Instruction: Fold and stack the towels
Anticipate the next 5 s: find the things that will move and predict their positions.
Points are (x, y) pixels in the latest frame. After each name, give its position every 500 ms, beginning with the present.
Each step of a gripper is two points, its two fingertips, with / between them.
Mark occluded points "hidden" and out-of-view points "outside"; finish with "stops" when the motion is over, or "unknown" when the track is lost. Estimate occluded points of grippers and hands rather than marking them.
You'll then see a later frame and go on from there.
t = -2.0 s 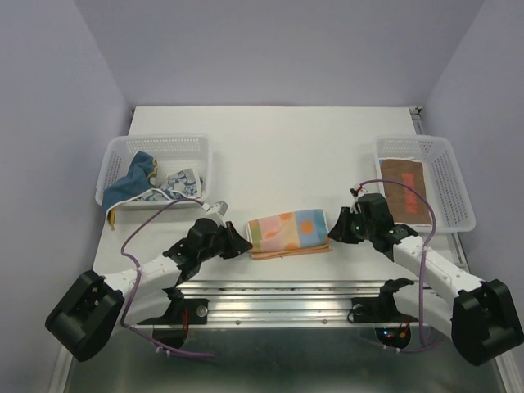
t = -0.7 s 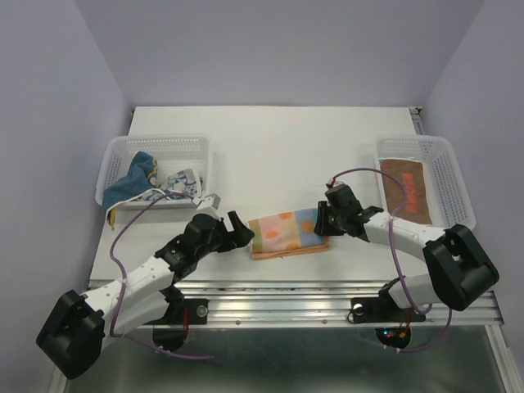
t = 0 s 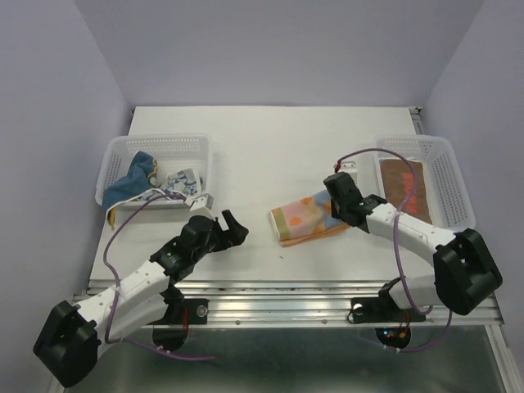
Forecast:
pastel polka-dot towel: (309, 219) (349, 203) (375, 196) (388, 185) (399, 202) (416, 241) (414, 230) (408, 208) (406, 199) stops
robot's left gripper: (225, 235)/(247, 230) (223, 236)/(245, 231) (221, 226)/(244, 222) (217, 207)/(240, 200) (222, 195)/(246, 188) (220, 194)/(244, 186) (219, 192)/(242, 184) (215, 190)/(240, 182) stops
robot's right gripper: (341, 207)/(341, 207) (378, 186)/(378, 186) (412, 176)/(412, 176) (397, 161)/(397, 161) (408, 173)/(408, 173) (428, 205)/(428, 205) (419, 185)/(419, 185) (418, 163)/(418, 163) (407, 159)/(407, 159) (403, 164)/(403, 164) (406, 170)/(412, 147)

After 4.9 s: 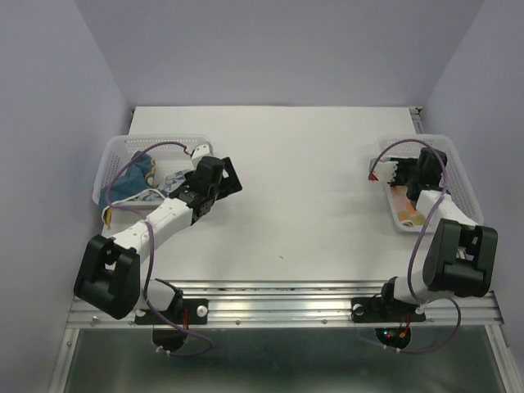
blue and yellow tiger towel: (129, 183) (129, 183) (129, 182) (130, 181) (133, 179) (137, 176) (138, 174) (138, 174) (138, 174) (141, 167) (174, 140)
robot's left gripper: (212, 190)/(236, 181) (203, 179)/(228, 170) (157, 181)/(178, 161) (107, 193)/(120, 167) (103, 204)/(116, 179) (111, 199)/(122, 180) (114, 185)/(114, 185) (113, 187)/(115, 183) (114, 194)/(119, 185) (112, 175)/(112, 175) (164, 79)/(164, 79)
robot's right gripper: (406, 166)/(408, 157) (393, 148)/(412, 123) (333, 97)/(356, 90) (308, 155)/(331, 158) (310, 161)/(333, 163) (311, 164)/(334, 168) (310, 166)/(332, 169) (309, 167)/(332, 170) (309, 167)/(332, 170) (310, 168)/(332, 170) (320, 168)/(342, 170)

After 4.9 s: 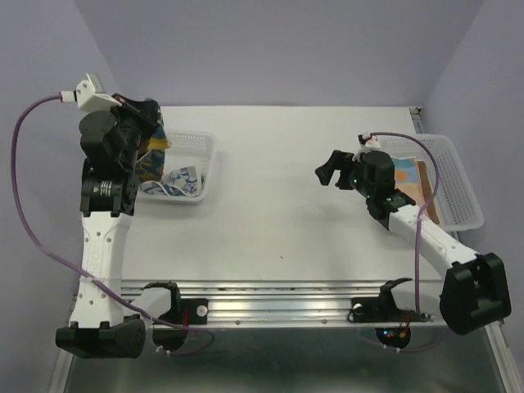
blue and yellow tiger towel: (150, 145) (270, 119) (269, 180) (267, 180) (267, 180) (267, 180) (265, 183) (262, 190) stops
robot's left gripper: (153, 101)/(153, 101) (258, 55)/(258, 55) (210, 139)/(228, 131) (259, 160)/(284, 160) (288, 207)/(309, 215) (290, 204)/(308, 211) (297, 211)/(297, 211) (275, 227)/(275, 227) (265, 243)/(265, 243) stops
robot's right gripper: (316, 169)/(339, 171) (338, 163)/(362, 169) (334, 177)/(360, 183) (334, 182)/(358, 189) (351, 182)/(375, 194) (349, 184)/(374, 196) (349, 184)/(374, 196) (323, 197)/(347, 202) (315, 199)/(341, 204) (312, 211)/(330, 212) (318, 214)/(318, 214)

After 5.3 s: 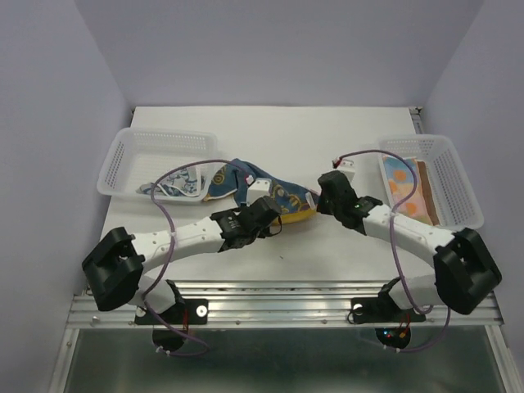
blue and yellow tiger towel: (262, 192) (281, 187) (315, 210) (320, 219) (304, 204) (294, 187) (294, 197) (295, 204) (296, 207) (296, 208) (294, 211)
robot's left gripper: (265, 224)/(265, 224) (272, 163)/(272, 163) (284, 189)/(284, 189) (287, 168)/(287, 168) (267, 140)/(267, 140) (265, 124)/(265, 124) (258, 156)/(258, 156) (263, 193)/(263, 193) (264, 202)/(264, 202) (264, 211)/(264, 211) (265, 228)/(266, 228)
robot's right gripper: (322, 201)/(322, 201) (337, 145)/(337, 145) (345, 152)/(345, 152) (349, 147)/(349, 147) (333, 143)/(333, 143) (329, 132)/(329, 132) (323, 150)/(323, 150) (328, 183)/(328, 183) (327, 201)/(327, 201) (329, 210)/(329, 210) (330, 226)/(330, 226)

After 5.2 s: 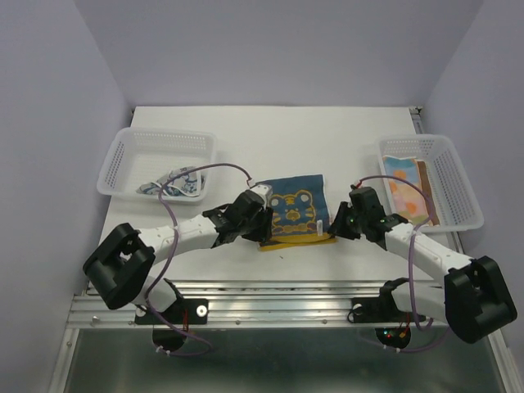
blue and yellow tiger towel: (294, 212) (294, 212) (294, 212) (294, 212) (294, 212) (292, 204) (292, 188) (298, 191) (301, 204) (297, 201) (299, 205)
robot's left gripper: (259, 231)/(272, 235) (246, 216)/(271, 219) (246, 190)/(263, 189) (244, 188)/(255, 187) (253, 185)/(253, 185) (253, 170)/(253, 170) (252, 177)/(252, 177) (254, 178)/(254, 178) (264, 175)/(264, 175) (257, 171)/(257, 171) (258, 190)/(258, 190)
robot's right gripper: (327, 231)/(331, 232) (316, 219)/(339, 225) (311, 180)/(331, 183) (317, 180)/(328, 182) (317, 177)/(317, 177) (321, 161)/(321, 161) (326, 164)/(326, 164) (347, 152)/(347, 152) (339, 163)/(339, 163) (331, 173)/(331, 173) (336, 169)/(336, 169)

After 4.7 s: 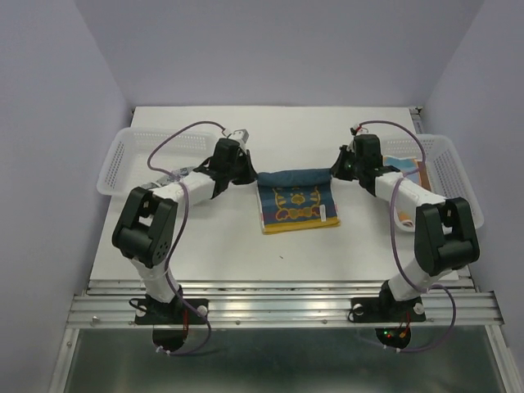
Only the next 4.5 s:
blue and yellow tiger towel: (297, 201) (300, 207) (299, 210) (299, 211) (299, 211) (299, 211) (299, 211) (294, 209) (289, 203) (286, 197)
robot's left gripper: (258, 176)/(258, 176) (260, 202)/(260, 202) (259, 211)/(259, 211) (264, 223)/(264, 223) (249, 223)/(269, 222) (239, 222)/(261, 221) (238, 223)/(260, 221) (238, 221)/(260, 219) (237, 220)/(259, 218) (232, 218)/(255, 216)
robot's right gripper: (331, 170)/(331, 170) (337, 179)/(337, 179) (339, 201)/(339, 201) (340, 210)/(342, 211) (328, 203)/(351, 208) (317, 201)/(341, 207) (314, 214)/(334, 229) (314, 206)/(329, 221) (317, 198)/(327, 207) (310, 184)/(316, 188)

